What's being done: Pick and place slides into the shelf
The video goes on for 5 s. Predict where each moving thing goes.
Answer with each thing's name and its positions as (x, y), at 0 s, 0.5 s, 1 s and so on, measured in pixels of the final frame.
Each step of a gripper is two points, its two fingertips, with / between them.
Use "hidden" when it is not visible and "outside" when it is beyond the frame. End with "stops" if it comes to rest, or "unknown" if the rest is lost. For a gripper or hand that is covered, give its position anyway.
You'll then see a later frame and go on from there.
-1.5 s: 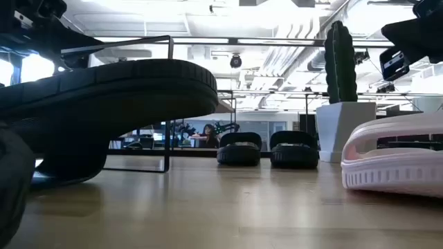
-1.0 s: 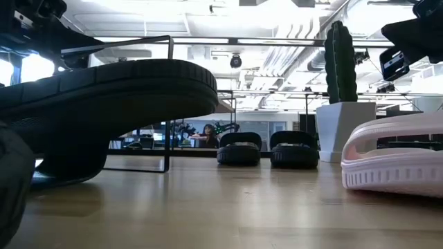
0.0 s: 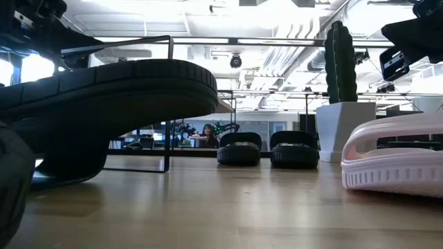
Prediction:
robot's left gripper: (102, 34)/(102, 34) (102, 34)/(102, 34) (100, 20)/(100, 19) outside outside outside outside outside outside stops
robot's right gripper: (385, 32)/(385, 32) (384, 32)/(384, 32) (375, 31)/(375, 31) outside outside (333, 27)/(333, 27) (308, 90)/(309, 86) (305, 130)/(306, 125) (298, 135)/(300, 125) (297, 137)/(301, 127) (296, 139)/(298, 134)

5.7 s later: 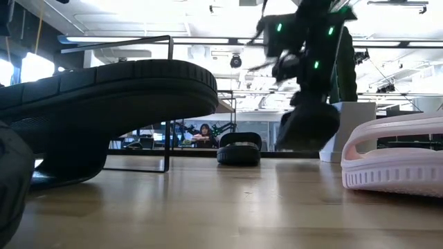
black slide sandal: (307, 128) (298, 32) hidden hidden (199, 38) (191, 62) (192, 75) (196, 80) (199, 84) stops
robot's right gripper: (308, 117)/(309, 117) (301, 29)/(301, 29) outside outside (195, 12)/(195, 12) (181, 59)/(181, 59) (180, 68)/(180, 68) (183, 73)/(183, 73) (184, 75)/(184, 74) (188, 79)/(185, 74) (194, 73)/(191, 68)

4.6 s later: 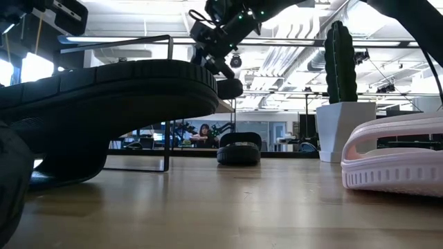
black slide sandal: (239, 149) (239, 149) (239, 149) (239, 149) (239, 149) (239, 149) (239, 149) (237, 149) (246, 141) (264, 120) (298, 46)
robot's right gripper: (189, 80)/(185, 75) (196, 69)/(192, 65) (232, 42)/(228, 38) (299, 16)/(299, 19) (287, 88)/(292, 85) (261, 122)/(266, 121) (252, 140)/(257, 137) (247, 138)/(251, 133) (252, 138)/(252, 137) (270, 112)/(270, 112) (306, 42)/(306, 42)

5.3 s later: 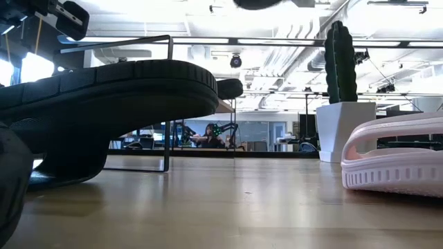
black slide sandal: (260, 1) hidden (184, 21) (178, 38) (171, 55) (172, 59) (174, 65) (173, 73) stops
robot's left gripper: outside outside outside outside outside outside outside outside outside (102, 6)/(102, 6) (102, 14)/(102, 14)
robot's right gripper: outside outside (179, 12)/(179, 12) (168, 32)/(168, 32) (162, 49)/(162, 49) (165, 53)/(165, 53) (166, 55)/(164, 53) (170, 59)/(168, 57) (181, 50)/(179, 49) (226, 21)/(226, 22) (245, 14)/(245, 14)

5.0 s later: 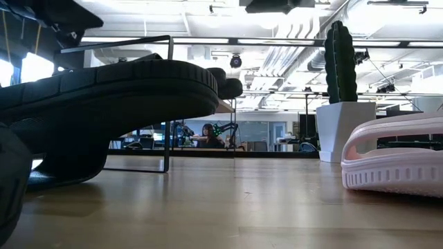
robot's left gripper: (102, 14)/(102, 14) (92, 62)/(92, 62) (95, 77)/(95, 77) (96, 75)/(96, 75) (96, 72)/(96, 72) (95, 63)/(95, 63) (91, 61)/(91, 61) (94, 67)/(94, 67) (95, 68)/(95, 68) (93, 71)/(93, 71) (92, 76)/(92, 76)
robot's right gripper: (245, 14)/(245, 14) (245, 70)/(245, 70) (231, 78)/(231, 78) (227, 76)/(227, 76) (224, 78)/(224, 78) (239, 85)/(239, 85) (241, 64)/(241, 64) (232, 59)/(232, 59) (234, 92)/(234, 92) (247, 92)/(247, 92) (238, 83)/(238, 83)

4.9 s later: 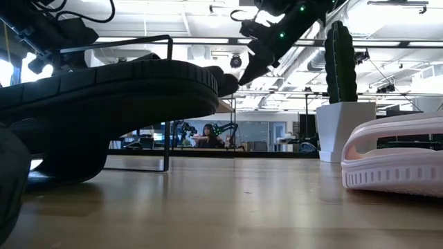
pink slide sandal: (404, 155) (404, 155) (404, 155) (404, 155) (404, 155) (404, 155) (404, 155) (404, 155) (392, 148) (344, 98) (328, 10)
robot's right gripper: (239, 85)/(239, 85) (235, 89)/(235, 89) (239, 93)/(239, 93) (267, 54)/(267, 54) (353, 37)/(353, 37) (442, 37)/(441, 50) (433, 100)/(434, 123) (433, 102)/(433, 127) (434, 119)/(434, 130) (343, 73)/(343, 74) outside

